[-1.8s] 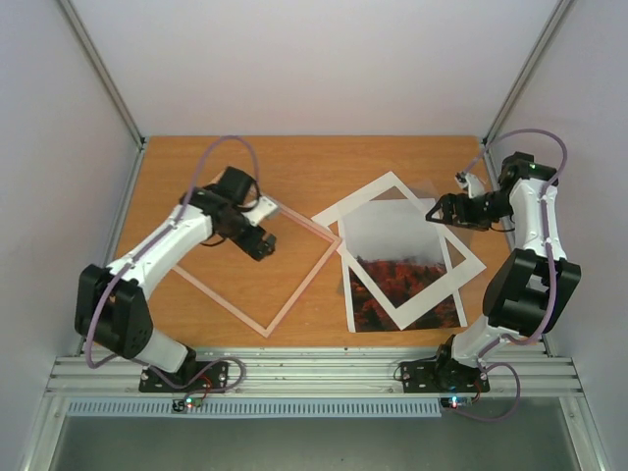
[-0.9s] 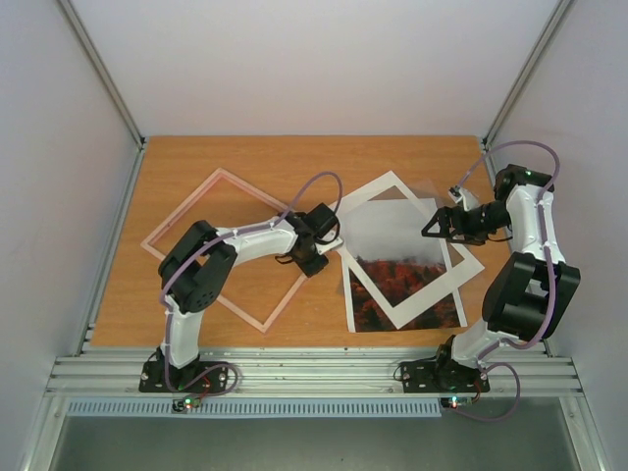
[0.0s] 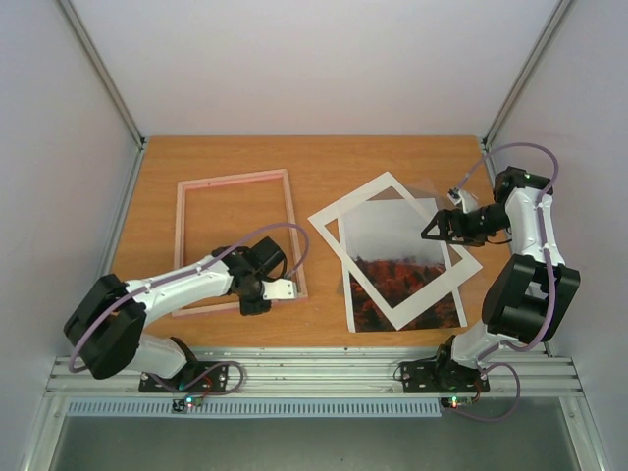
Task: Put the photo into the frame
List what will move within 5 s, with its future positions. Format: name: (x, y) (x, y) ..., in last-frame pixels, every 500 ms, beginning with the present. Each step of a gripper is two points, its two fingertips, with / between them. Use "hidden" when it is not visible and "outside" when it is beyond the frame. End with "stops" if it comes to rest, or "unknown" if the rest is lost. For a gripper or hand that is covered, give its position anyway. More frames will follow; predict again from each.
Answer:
pink wooden picture frame: (237, 240) (248, 239) stops
clear plastic sheet: (397, 245) (397, 245) (397, 245) (399, 245) (401, 245) (403, 244) (403, 244) (404, 243) (406, 238) stops
white mat border: (394, 246) (394, 246) (394, 246) (397, 246) (401, 246) (404, 245) (404, 245) (404, 244) (407, 241) stops
robot's left gripper: (267, 300)/(267, 304) (277, 295)/(277, 309) (321, 236)/(336, 268) (336, 238)/(358, 247) (342, 238)/(359, 241) (348, 235)/(364, 238) stops
robot's right gripper: (425, 242)/(444, 233) (429, 239)/(448, 232) (442, 226)/(461, 222) (453, 219)/(470, 220) (447, 229)/(461, 233) (441, 226)/(452, 233) (466, 235)/(483, 240) (460, 237)/(467, 241) (463, 225)/(467, 227) (450, 225)/(454, 227) (446, 217)/(450, 218)

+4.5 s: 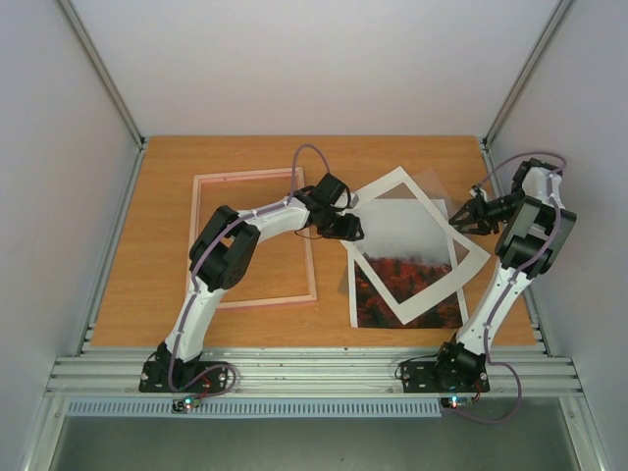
clear plastic sheet: (405, 238) (406, 236) (406, 233) (405, 232) (404, 228) (404, 224) (403, 224) (403, 225) (403, 225) (403, 226) (408, 220)
robot's right gripper: (450, 225)/(455, 227) (446, 217)/(450, 218) (453, 211)/(458, 212) (441, 213)/(445, 214) (429, 203)/(438, 203) (421, 199)/(434, 198) (420, 209)/(440, 200) (423, 213)/(443, 200) (430, 214)/(450, 197) (426, 217)/(443, 202) (440, 204)/(440, 204)

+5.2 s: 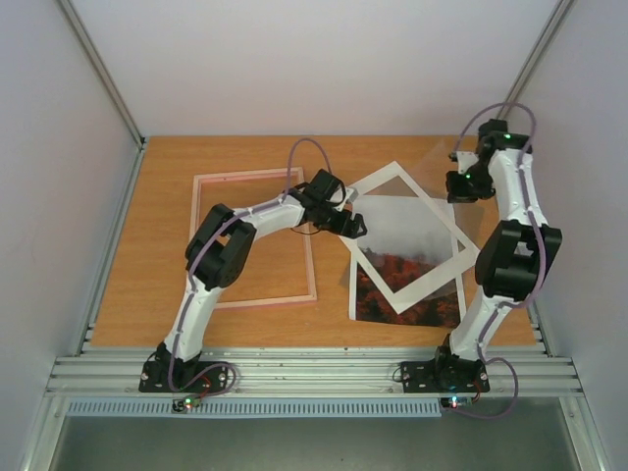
clear plastic sheet: (409, 218) (400, 199) (376, 163) (360, 143) (330, 149) (282, 205) (265, 221) (254, 236) (265, 239) (275, 225) (284, 210)
robot's left gripper: (343, 223)/(367, 230) (313, 181)/(339, 186) (286, 164)/(307, 170) (286, 154)/(302, 154) (270, 161)/(270, 161) (233, 215)/(233, 215) (212, 232)/(212, 232) (211, 234)/(211, 234) (222, 250)/(222, 250) (219, 235)/(219, 235) (205, 226)/(231, 224)
robot's right gripper: (449, 200)/(449, 200) (443, 167)/(443, 167) (431, 134)/(431, 134) (414, 121)/(414, 121) (385, 137)/(385, 137) (326, 186)/(327, 186) (294, 215)/(294, 215) (293, 228)/(293, 228) (311, 245)/(311, 245) (303, 220)/(303, 220) (326, 190)/(326, 190)

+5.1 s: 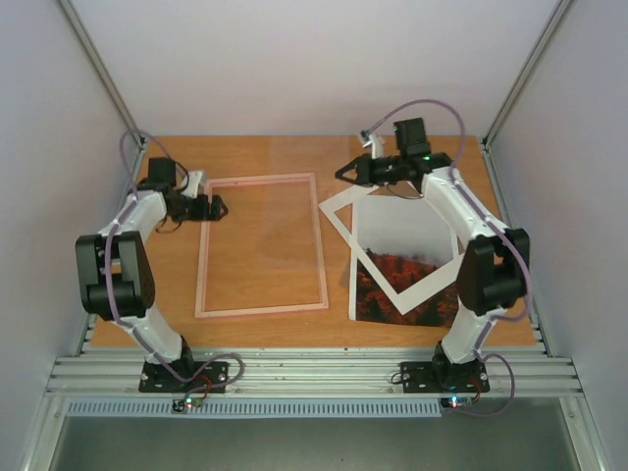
clear plastic sheet: (286, 207) (292, 209) (297, 210) (294, 192) (296, 181) (291, 197) (289, 196) (287, 194) (286, 191) (281, 205) (277, 221)
robot's left gripper: (199, 211)/(227, 211) (197, 177)/(226, 183) (212, 170)/(239, 178) (220, 182)/(242, 179) (247, 180)/(257, 173) (243, 184)/(243, 184) (238, 216)/(238, 216) (242, 212)/(247, 206) (239, 189)/(245, 181) (238, 185)/(240, 182) (242, 215)/(242, 215)
robot's right gripper: (335, 177)/(335, 177) (343, 182)/(343, 182) (348, 184)/(348, 184) (340, 169)/(340, 169) (337, 162)/(337, 162) (337, 185)/(337, 185) (327, 211)/(327, 211) (324, 195)/(324, 195) (327, 179)/(327, 179) (339, 179)/(339, 179) (325, 209)/(326, 209)

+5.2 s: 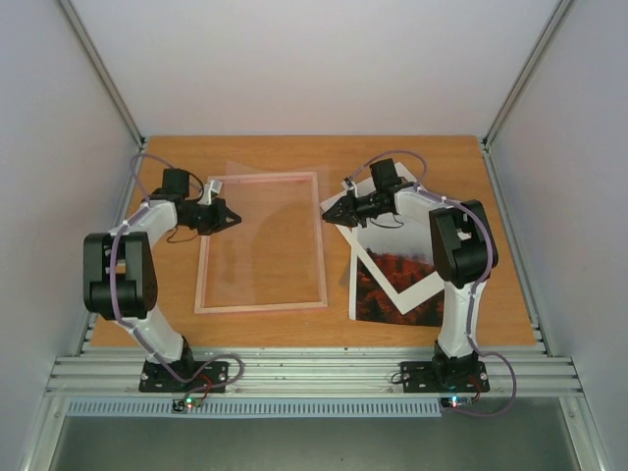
clear plastic sheet: (275, 229) (274, 231) (273, 233) (272, 234) (270, 235) (268, 236) stops
robot's left gripper: (241, 218)/(241, 218) (241, 222)/(241, 222) (240, 220)/(240, 220) (238, 218)/(238, 218) (234, 220)/(234, 220) (232, 220)/(232, 220) stops
robot's right gripper: (324, 218)/(325, 218) (324, 220)/(326, 220) (322, 225)/(323, 225) (322, 226)/(324, 225) (322, 227)/(324, 227) (322, 229)/(324, 229) stops

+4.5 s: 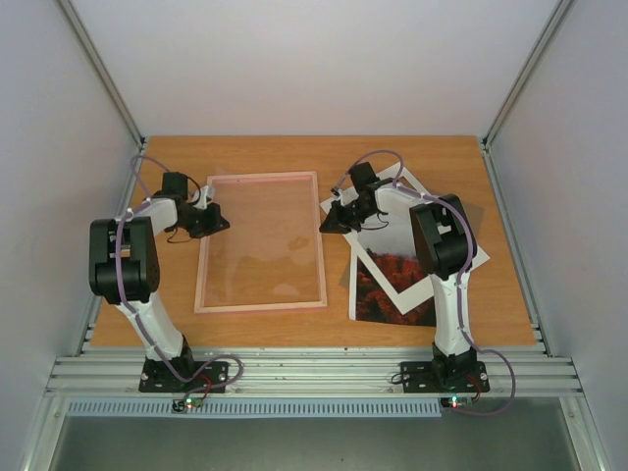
robot's left gripper: (230, 223)/(230, 223) (230, 224)/(231, 224) (219, 231)/(240, 225) (210, 229)/(242, 226) (200, 229)/(233, 229) (188, 227)/(220, 230) (181, 238)/(199, 239) (187, 227)/(207, 228) (236, 205)/(256, 215) stops
robot's right gripper: (321, 231)/(321, 231) (320, 231)/(321, 231) (319, 231)/(320, 230) (319, 231)/(320, 231) (319, 231)/(320, 231) (320, 231)/(320, 231) (322, 238)/(323, 238) (319, 238)/(323, 236) (356, 218)/(364, 211) (344, 228)/(352, 219) (335, 226)/(343, 217)

